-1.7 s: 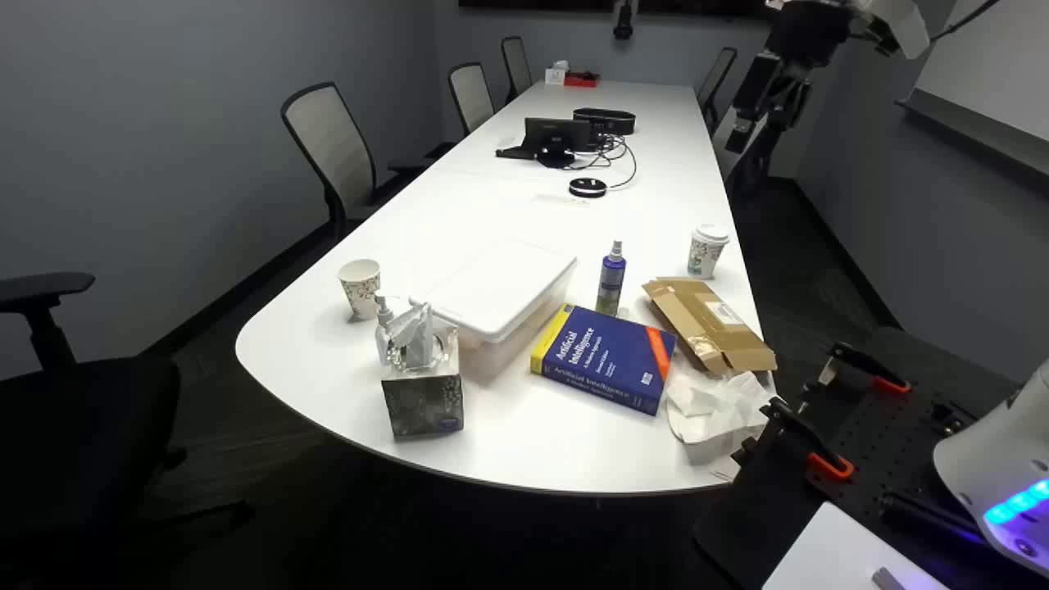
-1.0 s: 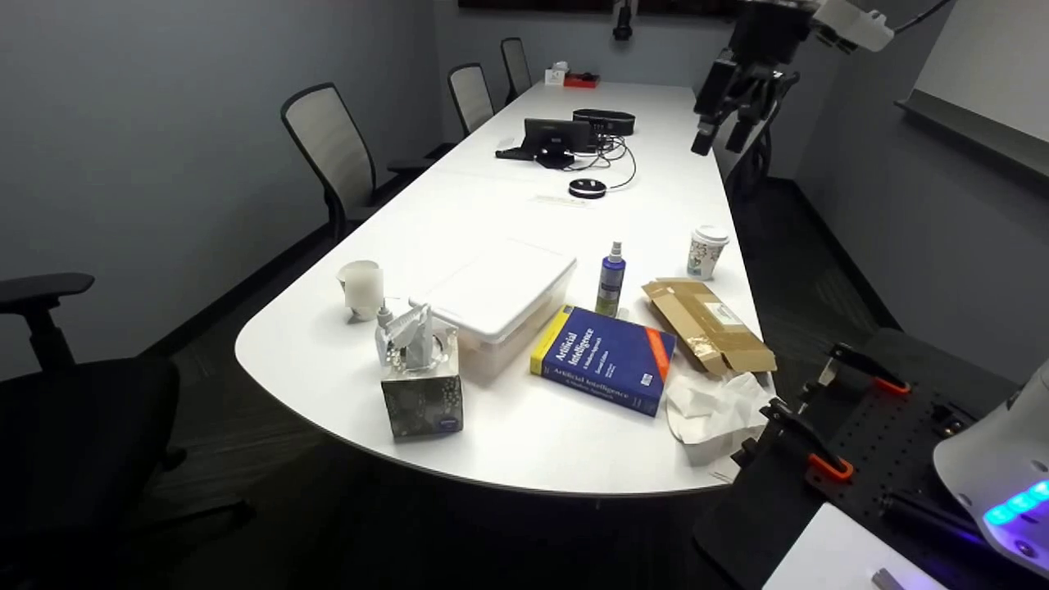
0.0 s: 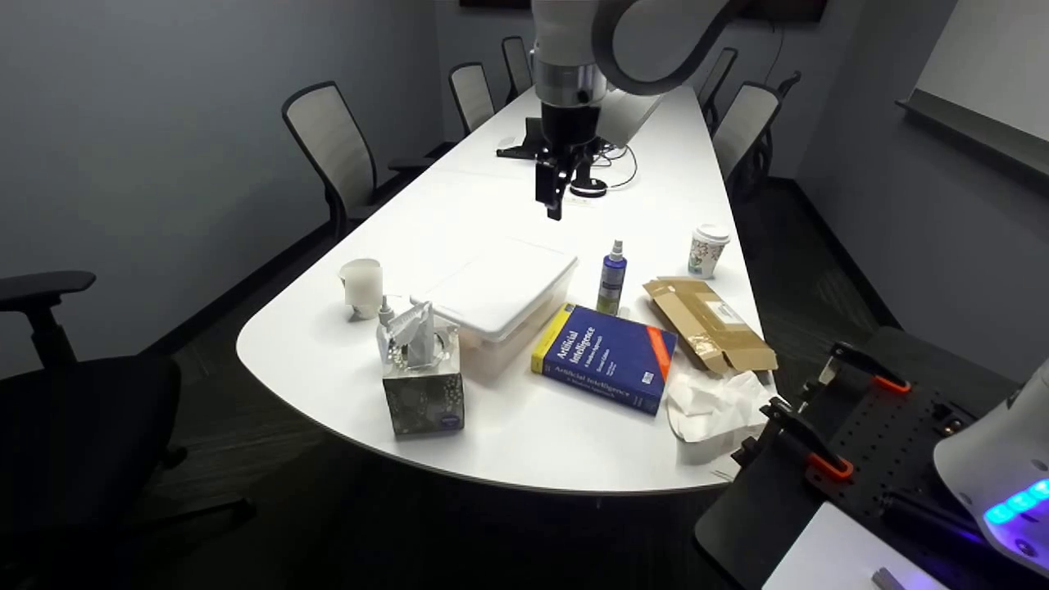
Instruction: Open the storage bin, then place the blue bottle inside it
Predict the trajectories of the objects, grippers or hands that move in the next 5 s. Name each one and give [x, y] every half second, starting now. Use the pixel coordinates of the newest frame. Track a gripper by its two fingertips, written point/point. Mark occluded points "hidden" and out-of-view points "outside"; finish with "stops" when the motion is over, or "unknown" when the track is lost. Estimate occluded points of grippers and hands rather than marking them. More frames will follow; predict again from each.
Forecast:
white plastic bin lid: [497, 284] [497, 284] [497, 284] [497, 284] [497, 284] [497, 284] [497, 282] [498, 276] [503, 267] [512, 258] [520, 248]
gripper: [579, 185]/[554, 216] [532, 222]/[510, 255] [508, 251]/[489, 285] [492, 280]/[471, 314] [494, 293]/[475, 328] [493, 295]/[474, 331] [494, 294]/[475, 329] [496, 286]/[476, 321] [508, 275]/[486, 307] [524, 271]/[501, 302] [539, 264]/[514, 291]

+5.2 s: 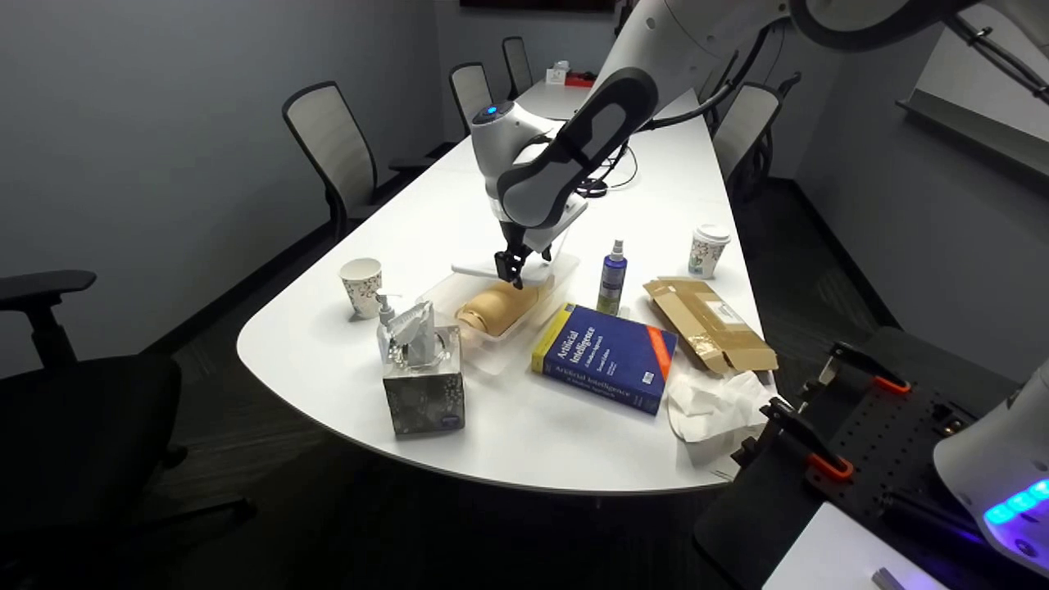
white plastic bin lid: [523, 244] [534, 234] [546, 225] [557, 221] stops
gripper: [545, 260]/[519, 286] [558, 250]/[532, 275] [560, 244]/[531, 265] [608, 216]/[571, 231] [652, 236]/[612, 246] [645, 249]/[604, 256] [637, 250]/[597, 257] [632, 249]/[592, 254] [629, 252]/[601, 257] [624, 255]/[610, 257] [622, 247]/[609, 250]

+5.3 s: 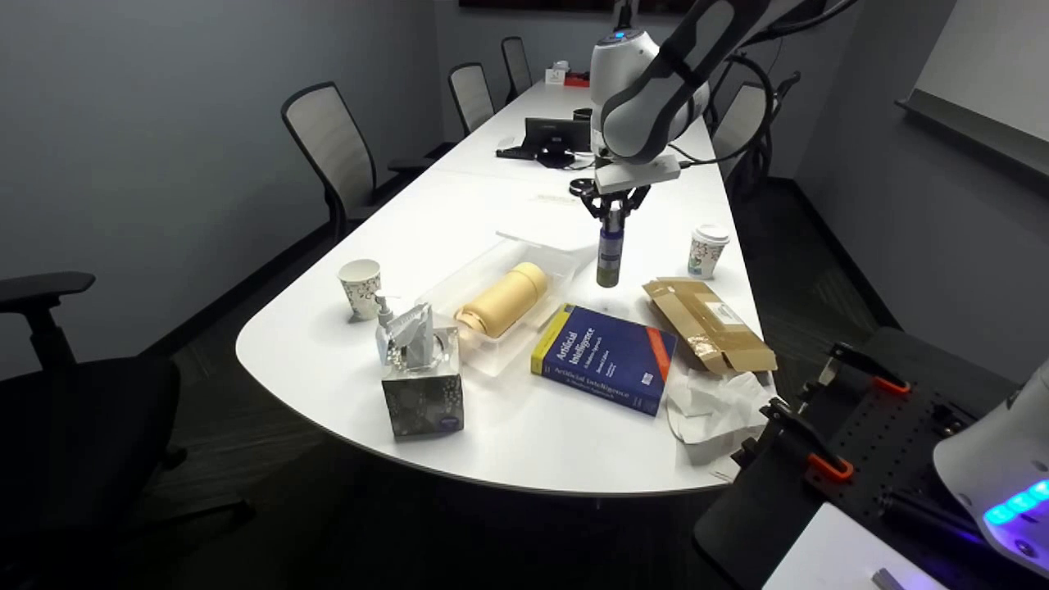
blue spray bottle: [610, 251] [588, 214] [548, 230] [530, 249] [516, 267] [506, 284] [507, 297] [509, 308] stops
gripper: [620, 224]/[606, 227] [600, 180]/[586, 185] [554, 192]/[540, 200] [535, 235]/[523, 244] [515, 242]/[503, 251] [508, 251]/[497, 261] [506, 269]/[495, 279] [516, 288]/[505, 298] [519, 289]/[507, 299] [521, 275]/[498, 293] [531, 249]/[496, 275]

